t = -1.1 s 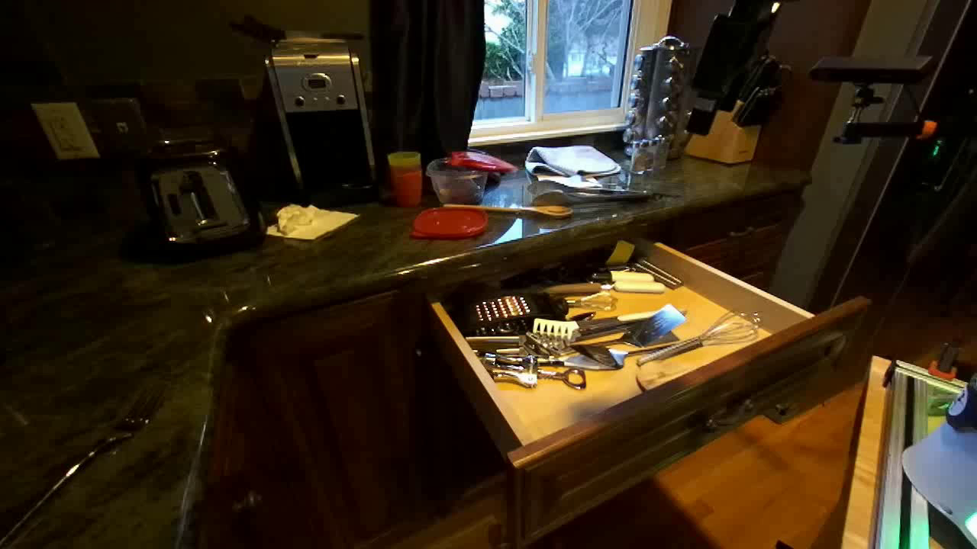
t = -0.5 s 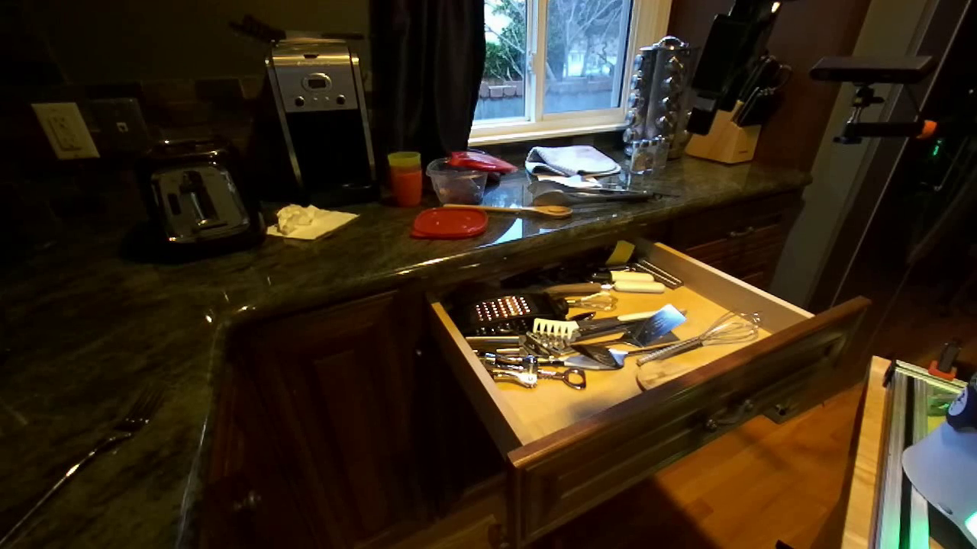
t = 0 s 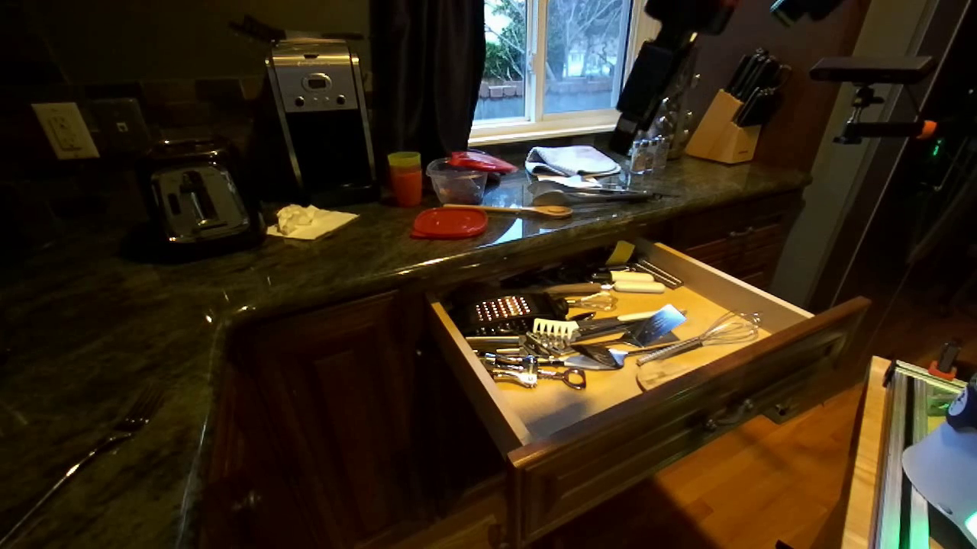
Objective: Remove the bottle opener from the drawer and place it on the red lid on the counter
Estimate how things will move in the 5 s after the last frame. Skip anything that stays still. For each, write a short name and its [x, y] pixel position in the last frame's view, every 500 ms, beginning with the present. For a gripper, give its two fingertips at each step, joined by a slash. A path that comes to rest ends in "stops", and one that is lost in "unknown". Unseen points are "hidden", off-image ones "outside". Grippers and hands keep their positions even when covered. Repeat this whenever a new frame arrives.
gripper: [638, 128]/[619, 150] [570, 215]/[551, 242] [565, 283]/[548, 314] [549, 305]/[535, 339] [540, 311]/[529, 345] [540, 313]/[531, 350] [524, 337]/[515, 375] [520, 344]/[513, 381] [516, 351]/[510, 383] [514, 359]/[510, 381] [513, 360]/[510, 379]

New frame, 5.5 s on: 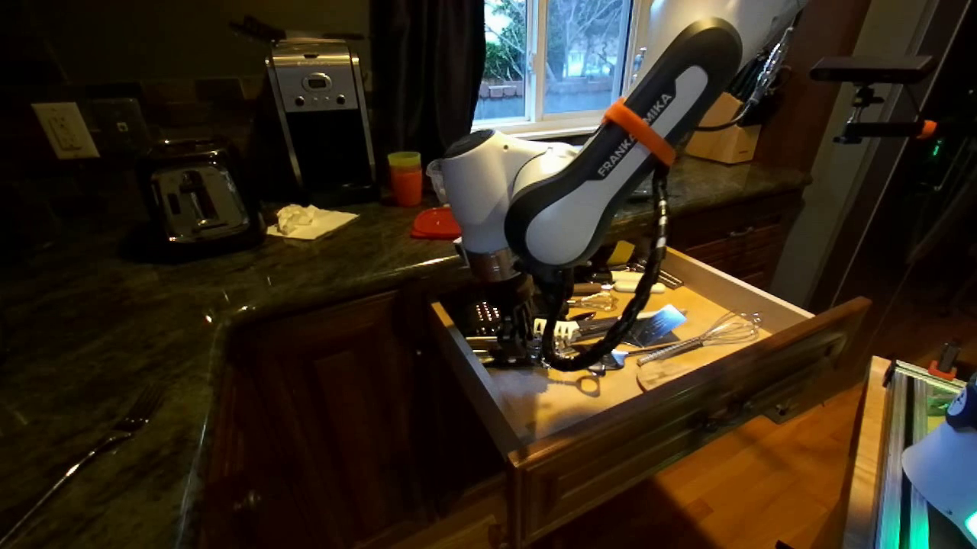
metal winged bottle opener: [540, 358] [555, 312] [569, 242] [553, 221] [520, 206] [465, 181] [459, 198] [453, 215] stops
gripper: [527, 342]/[524, 361] [537, 302]/[538, 320] [545, 223]/[552, 237] [538, 223]/[546, 236] [505, 189]/[511, 203] [467, 170]/[473, 183] [445, 195]/[452, 207] [437, 209]/[445, 221] [432, 196]/[446, 216] [447, 175]/[459, 195] [436, 152]/[431, 170]

